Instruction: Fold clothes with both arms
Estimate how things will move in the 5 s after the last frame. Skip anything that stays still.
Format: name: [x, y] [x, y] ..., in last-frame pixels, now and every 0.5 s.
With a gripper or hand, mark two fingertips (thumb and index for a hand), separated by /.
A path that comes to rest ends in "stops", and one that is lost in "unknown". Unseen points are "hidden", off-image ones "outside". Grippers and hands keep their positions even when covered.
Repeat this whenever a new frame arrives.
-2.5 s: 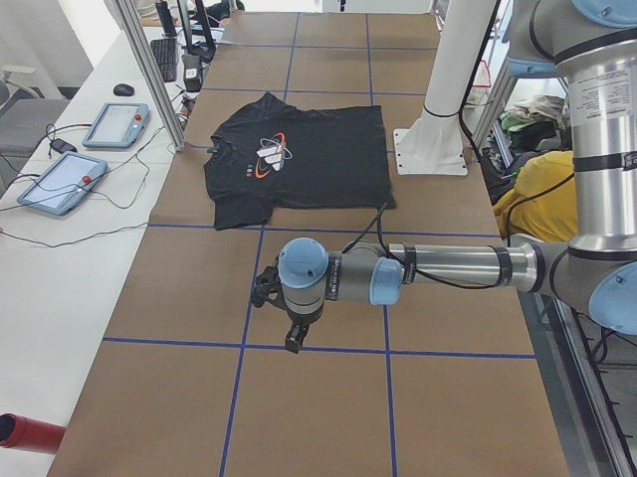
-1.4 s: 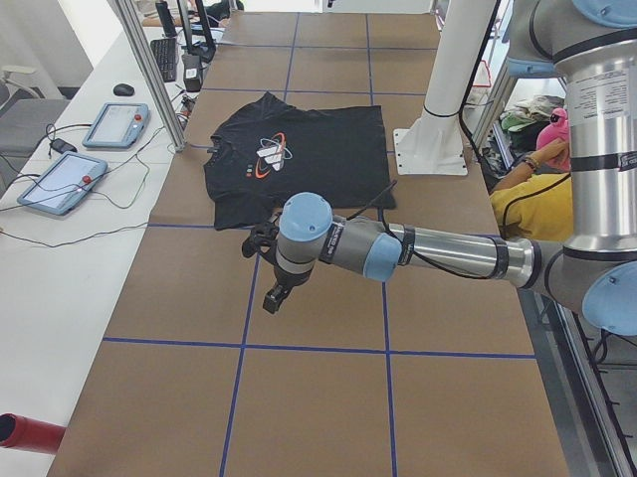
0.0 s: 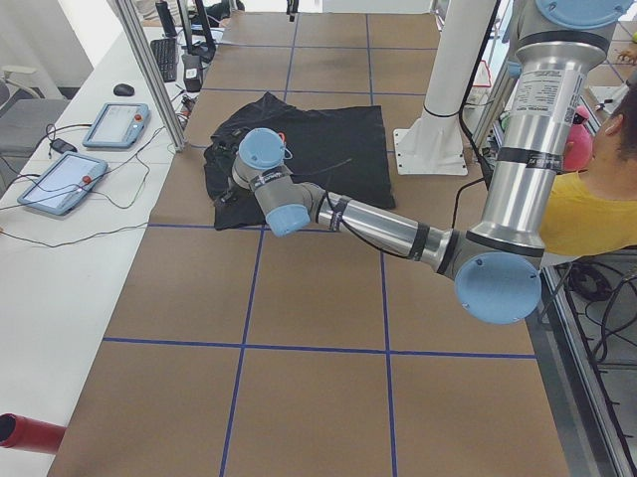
hand on the left: outside [567, 137]/[583, 131] [563, 134]/[576, 125] [559, 130]/[568, 119] [559, 131]/[567, 118] [561, 132]/[571, 118] [561, 130]/[574, 117] [559, 132]/[570, 119] [555, 135]/[563, 123] [551, 138]/[555, 126] [548, 135]/[545, 126]
robot's left gripper: [224, 206]/[249, 186] [225, 191]/[246, 170] stops
robot's right gripper: [292, 23]/[289, 16] [274, 56]/[274, 49] [266, 87]/[267, 80] [267, 97]/[268, 92] [268, 98]/[268, 94] [268, 96]/[268, 95] [265, 93]/[265, 93] [254, 97]/[254, 97] [246, 113]/[246, 113] [244, 124]/[244, 124] [242, 128]/[246, 123]

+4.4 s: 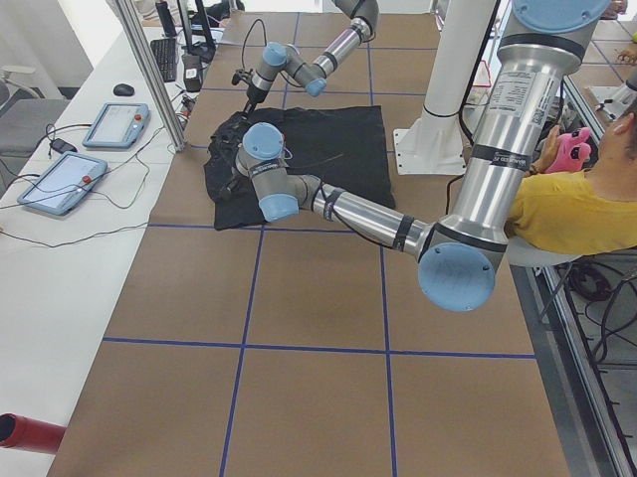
pink plush toy: [569, 152] [565, 144] [560, 135] [558, 130] [566, 131] [566, 131] [562, 131] [559, 130] [556, 133] [554, 139] [553, 144]
hand on the left: [552, 138]/[557, 126] [549, 136]/[548, 126] [545, 134]/[538, 125] [545, 132]/[535, 124] [553, 132]/[545, 121] [556, 132]/[550, 117] [558, 132]/[552, 114] [560, 131]/[553, 111] [556, 135]/[547, 118] [550, 141]/[537, 129] [544, 147]/[527, 141]
hand on the right: outside outside outside [566, 154]/[559, 148] [579, 148]/[580, 138] [581, 146]/[585, 135] [577, 147]/[582, 135] [573, 147]/[578, 136] stops
robot's left gripper: [229, 193]/[249, 173] [228, 192]/[249, 173] [219, 186]/[238, 166] [206, 192]/[220, 172] [198, 213]/[211, 194] [204, 225]/[215, 208] [207, 228]/[215, 214] [209, 229]/[214, 217] [211, 231]/[215, 218] [213, 230]/[217, 219] [215, 226]/[216, 223]
robot's right gripper: [244, 123]/[244, 123] [243, 128]/[245, 125] [240, 120]/[247, 110] [248, 92]/[251, 81] [268, 60]/[267, 52] [271, 56]/[270, 47] stops

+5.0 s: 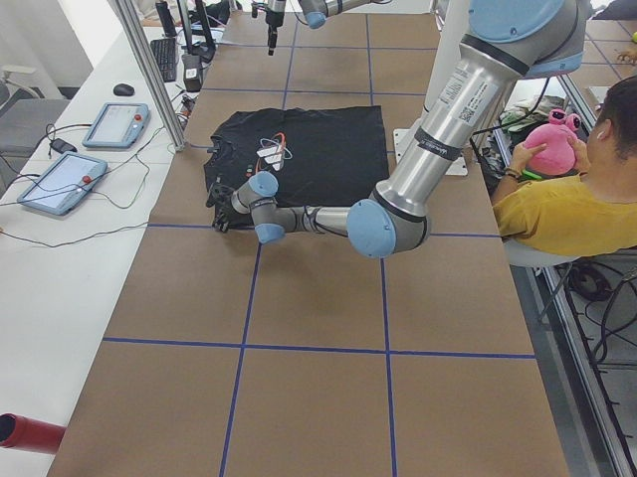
pink plush toy: [552, 144] [555, 142] [558, 140] [555, 137] [557, 136] [560, 136] [565, 140] [571, 145] [569, 143] [566, 141] [563, 138]
hand on the left: [543, 147]/[527, 142] [547, 148]/[528, 142] [551, 148]/[529, 141] [550, 146]/[525, 143] [549, 149]/[527, 140] [548, 153]/[531, 136] [548, 148]/[545, 137] [549, 141]/[562, 139] [551, 142]/[554, 140] [552, 143]/[544, 141] [553, 145]/[534, 142]
robot's left gripper: [215, 226]/[216, 223] [215, 224]/[215, 224] [215, 214]/[215, 214] [218, 192]/[218, 192] [234, 167]/[234, 167] [241, 161]/[241, 160] [239, 161]/[239, 158] [239, 159]/[246, 140] [266, 152]/[276, 129] [295, 175]/[303, 150] [332, 192]/[335, 168]
robot's right gripper: [271, 56]/[270, 47] [271, 56]/[270, 48] [271, 56]/[270, 47] [271, 56]/[270, 47] [271, 56]/[270, 47] [271, 56]/[270, 48] [271, 56]/[270, 48] [270, 54]/[270, 46] [285, 55]/[286, 48] [318, 60]/[319, 54] [342, 75]/[343, 68]

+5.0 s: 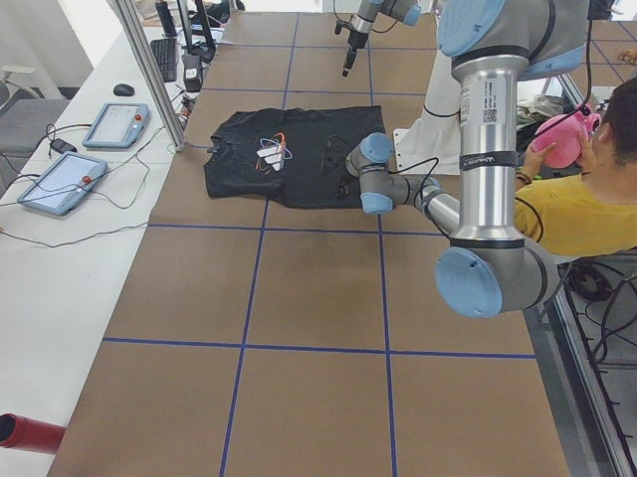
hand on the left: [553, 145]/[533, 142] [551, 143]/[529, 140] [548, 141]/[525, 139] [546, 141]/[524, 140] [545, 141]/[525, 143] [545, 142]/[526, 146] [542, 142]/[525, 145] [538, 141]/[522, 140] [535, 142]/[520, 138] [534, 148]/[523, 141] [534, 154]/[526, 144]
hand on the right: [580, 138]/[588, 133] [577, 143]/[585, 137] [573, 147]/[583, 141] [571, 149]/[581, 144] [572, 149]/[581, 145] [572, 149]/[580, 146] [571, 149]/[580, 146] [567, 150]/[581, 145] [567, 149]/[581, 142] [572, 148]/[581, 138] [577, 146]/[581, 134]
robot's left gripper: [335, 193]/[337, 169] [360, 201]/[359, 177] [378, 208]/[377, 185] [388, 209]/[387, 188] [389, 208]/[388, 193] [390, 208]/[389, 195] [390, 204]/[390, 199] [389, 199]/[389, 199] [389, 196]/[389, 196] stops
robot's right gripper: [344, 77]/[345, 69] [358, 87]/[359, 80] [361, 89]/[362, 81] [361, 88]/[362, 81] [362, 88]/[362, 81] [362, 88]/[363, 81] [362, 87]/[362, 80] [362, 88]/[363, 80] [368, 93]/[369, 86] [378, 102]/[378, 94] [380, 107]/[380, 99]

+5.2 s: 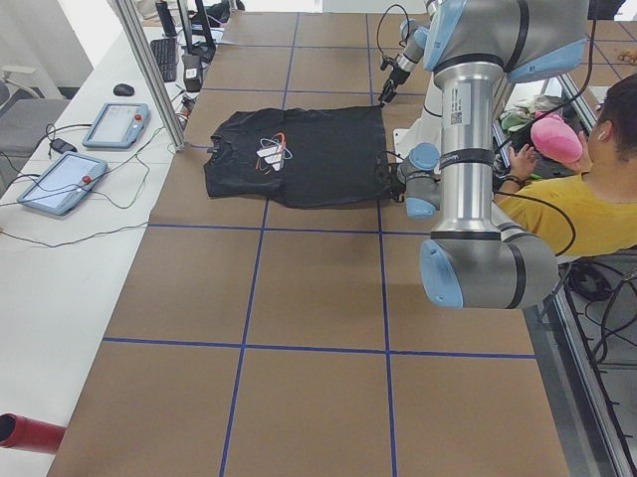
black printed T-shirt: [299, 157] [299, 157] [299, 157] [299, 157] [299, 157] [299, 157] [299, 157] [299, 156] [303, 154] [317, 150] [330, 146]
pink plush toy: [557, 139] [544, 146] [538, 152] [545, 153] [553, 155] [558, 156] [558, 157] [559, 158] [559, 155] [558, 148] [558, 140]
hand on the left: [533, 156]/[527, 145] [526, 158]/[520, 145] [525, 159]/[519, 145] [534, 158]/[528, 143] [544, 157]/[537, 142] [549, 158]/[542, 142] [549, 159]/[542, 144] [549, 161]/[541, 147] [551, 162]/[544, 148] [558, 160]/[555, 147] [565, 159]/[566, 146]
hand on the right: [579, 145]/[581, 132] [556, 161]/[555, 137] [544, 170]/[543, 140] [554, 164]/[556, 140] [563, 159]/[568, 140] [570, 156]/[577, 141] [571, 157]/[579, 143] [572, 159]/[581, 145] [573, 160]/[582, 146] outside outside
robot's left gripper: [390, 192]/[390, 192] [390, 192]/[390, 192] [390, 192]/[390, 192] [390, 192]/[390, 192] [390, 192]/[390, 192] [390, 192]/[390, 192] [390, 192]/[390, 192] [390, 192]/[390, 192] [392, 182]/[392, 182] [388, 160]/[388, 159] [405, 139]/[405, 139]
robot's right gripper: [381, 108]/[380, 100] [380, 108]/[380, 103] [378, 112]/[378, 106] [374, 112]/[374, 107] [374, 111]/[374, 106] [375, 111]/[375, 107] [377, 111]/[377, 108] [378, 109]/[377, 109] [379, 100]/[379, 100] [383, 80]/[383, 80] [409, 69]/[409, 69]

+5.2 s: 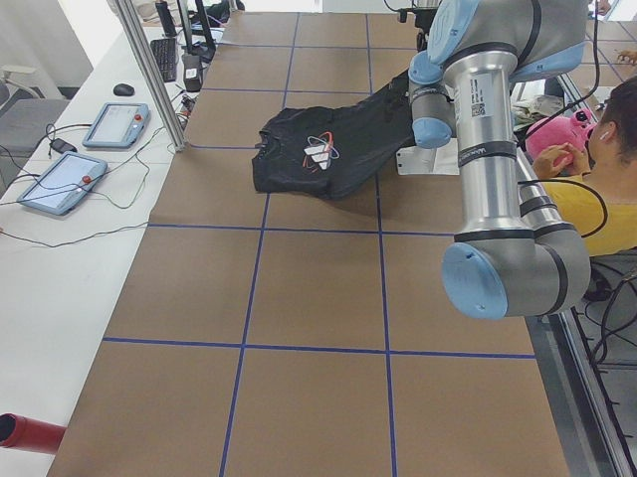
black printed T-shirt: [334, 144] [329, 147] [324, 149] [318, 152] [316, 151] [313, 150] [311, 149] stops
pink plush toy: [557, 137] [557, 145] [556, 152] [555, 160] [546, 152] [537, 144] [528, 136] [521, 128] [514, 121] hidden hidden
hand on the left: [567, 159]/[569, 146] [561, 160]/[559, 146] [554, 161]/[549, 147] [547, 162]/[538, 147] [539, 155]/[531, 144] [531, 148]/[523, 141] outside outside outside outside outside
robot's left gripper: [418, 134]/[418, 134] [410, 131]/[410, 131] [353, 140]/[353, 139] [312, 143]/[312, 143] [294, 147]/[294, 147] [272, 157]/[272, 156] [261, 170]/[261, 169] [257, 184]/[257, 184] [255, 183]/[255, 183] [254, 180]/[254, 180] [249, 179]/[249, 179]
robot's right gripper: [419, 66]/[419, 66] [409, 63]/[409, 63] [380, 63]/[380, 62] [351, 65]/[351, 65] [328, 64]/[328, 64] [303, 70]/[303, 70] [285, 79]/[285, 78] [280, 88]/[280, 88] stops

